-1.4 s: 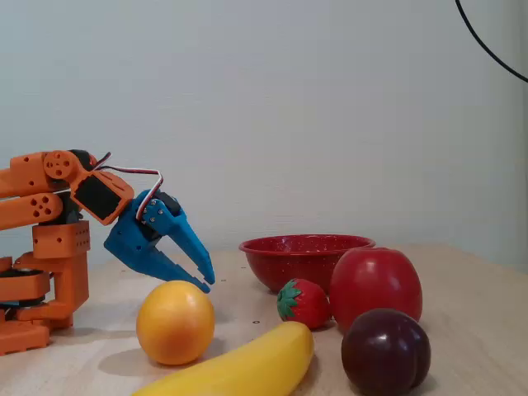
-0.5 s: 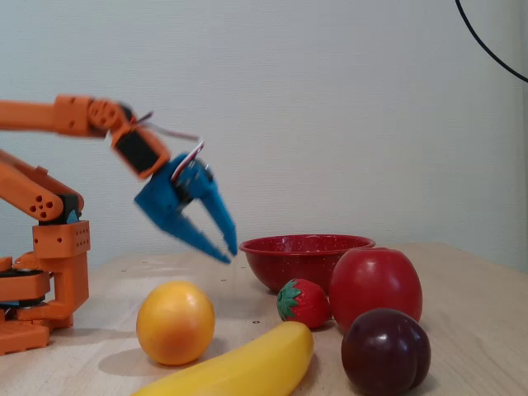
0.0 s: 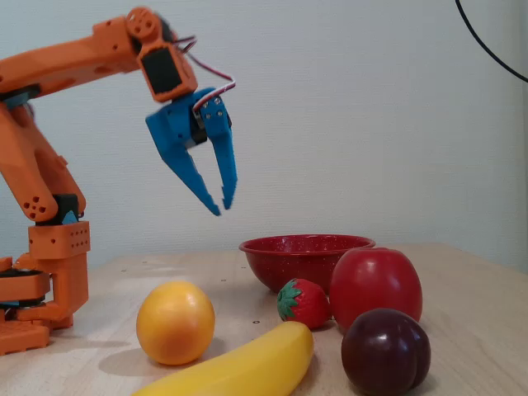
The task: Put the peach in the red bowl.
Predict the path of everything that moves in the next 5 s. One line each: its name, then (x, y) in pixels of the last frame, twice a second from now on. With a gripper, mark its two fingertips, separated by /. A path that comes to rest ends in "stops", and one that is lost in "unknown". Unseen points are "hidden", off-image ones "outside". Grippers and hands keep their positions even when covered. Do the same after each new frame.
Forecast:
blue robot gripper: (219, 215)/(227, 208) (182, 249)/(233, 226) (146, 283)/(239, 243) (116, 315)/(244, 263) (117, 339)/(245, 291) (122, 357)/(251, 307) (134, 361)/(261, 313) (138, 362)/(261, 315) (139, 363)/(255, 324) (139, 363)/(244, 334) (145, 357)/(241, 331)

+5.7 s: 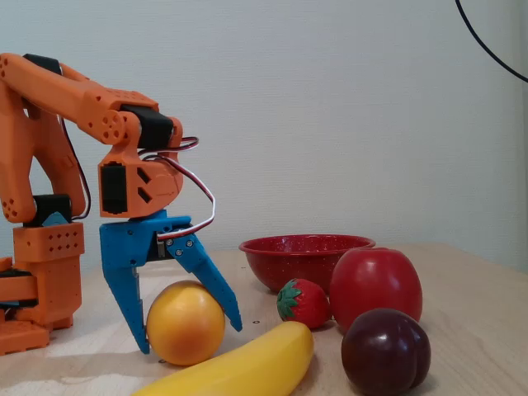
yellow-orange peach: (186, 323) (162, 264) (228, 96) (282, 77) (304, 135) (306, 187) (318, 236) (328, 253) (322, 256) (331, 257) (330, 257)
blue robot gripper: (148, 353)/(240, 331) (120, 287)/(215, 277) (201, 138)/(277, 82) (275, 116)/(315, 49) (303, 166)/(329, 110) (303, 217)/(331, 167) (286, 248)/(324, 198) (285, 228)/(314, 189) (288, 191)/(298, 178) (257, 194)/(263, 186) (200, 260)/(207, 252)

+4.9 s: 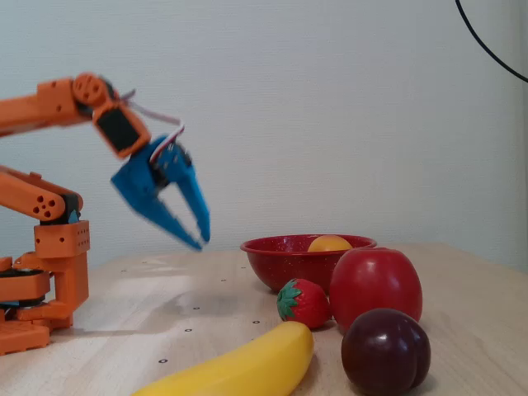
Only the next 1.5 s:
blue robot gripper: (200, 250)/(207, 242) (200, 300)/(205, 292) (205, 295)/(210, 286) (210, 290)/(214, 281)

